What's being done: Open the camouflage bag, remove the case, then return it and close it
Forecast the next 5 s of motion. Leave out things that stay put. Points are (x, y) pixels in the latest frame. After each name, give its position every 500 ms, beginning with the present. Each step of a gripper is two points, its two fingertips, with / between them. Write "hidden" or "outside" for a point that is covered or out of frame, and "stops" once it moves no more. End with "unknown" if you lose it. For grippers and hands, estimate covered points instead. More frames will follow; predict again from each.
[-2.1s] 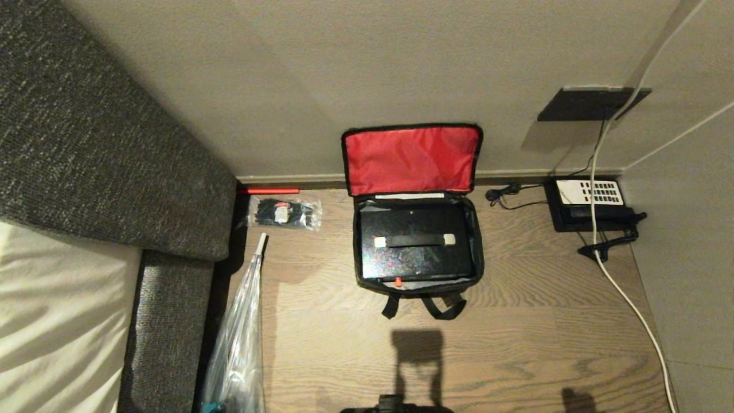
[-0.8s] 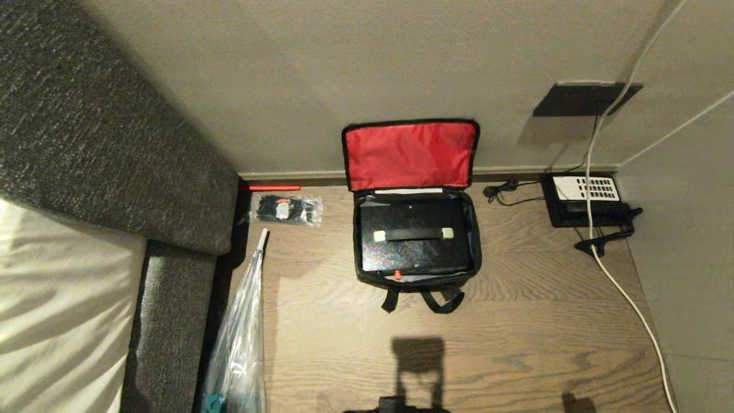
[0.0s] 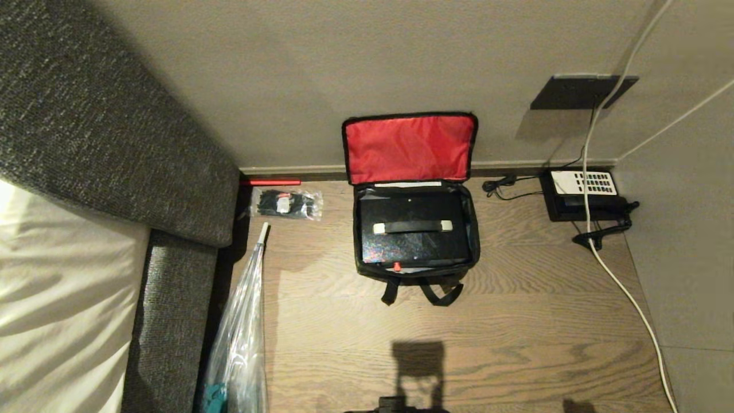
robot's right gripper: outside outside (681, 294)/(682, 293) (485, 227)/(485, 226) (439, 226)/(439, 225) (435, 223)/(435, 222) (418, 239)/(425, 216) (412, 241)/(418, 211) (409, 237)/(414, 206) (416, 234)/(416, 204) (424, 217)/(425, 187)

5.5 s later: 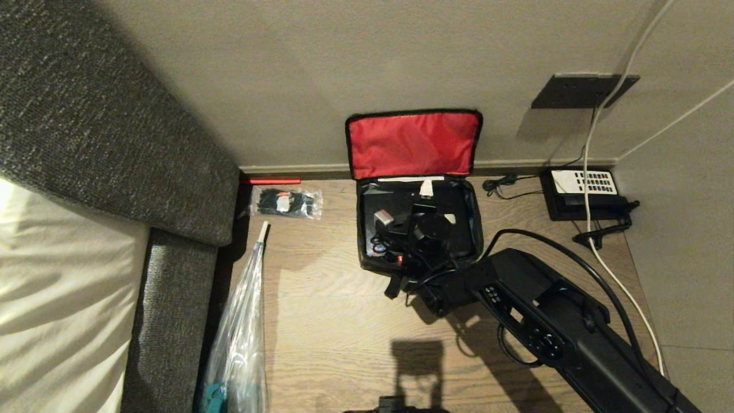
black case with handle: (416, 226) (416, 226) (416, 226) (416, 226) (416, 226) (416, 224) (408, 215) (412, 208) (417, 202) (440, 196) (464, 196)
robot's right gripper: (424, 214)/(427, 183) (418, 218)/(422, 188) (414, 220)/(419, 192) (414, 214)/(415, 206) (415, 212)/(415, 209) (418, 200)/(419, 197) (408, 180)/(408, 176) (408, 174)/(409, 170) (419, 161)/(420, 157) (440, 146)/(442, 141) (478, 144)/(480, 140)

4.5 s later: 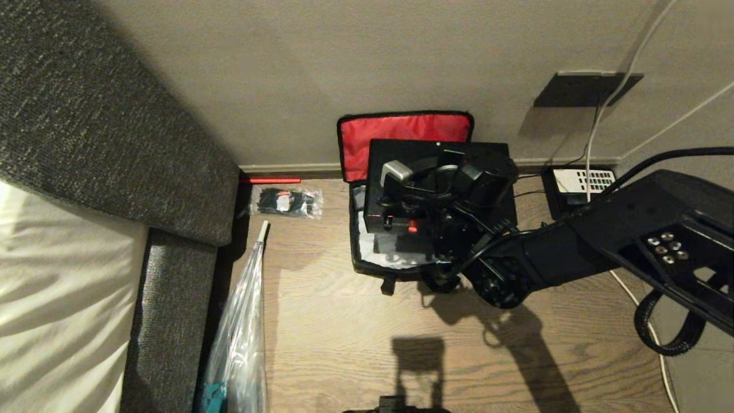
black case with handle: (438, 196) (463, 196) (510, 196) (537, 194) (551, 200) (543, 217) (538, 227) stops
robot's right gripper: (439, 147)/(440, 142) (473, 144)/(476, 139) (535, 142)/(538, 137) (587, 144)/(590, 139) (600, 158)/(603, 154) (578, 184)/(580, 180) (561, 208)/(565, 199) (551, 242)/(562, 215) (582, 231)/(592, 209) (705, 236)/(706, 234) (724, 402)/(726, 401)

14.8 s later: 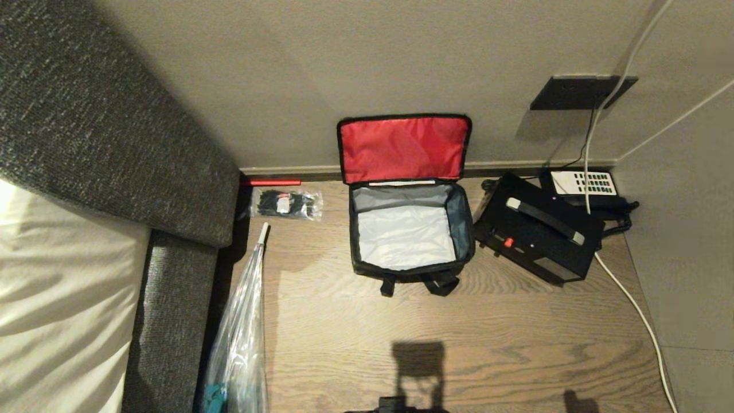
robot's right gripper: outside outside outside outside outside outside (578, 227)/(579, 227) (536, 214)/(549, 209) (553, 222)/(580, 199) (556, 227)/(586, 195) (552, 232)/(586, 203)

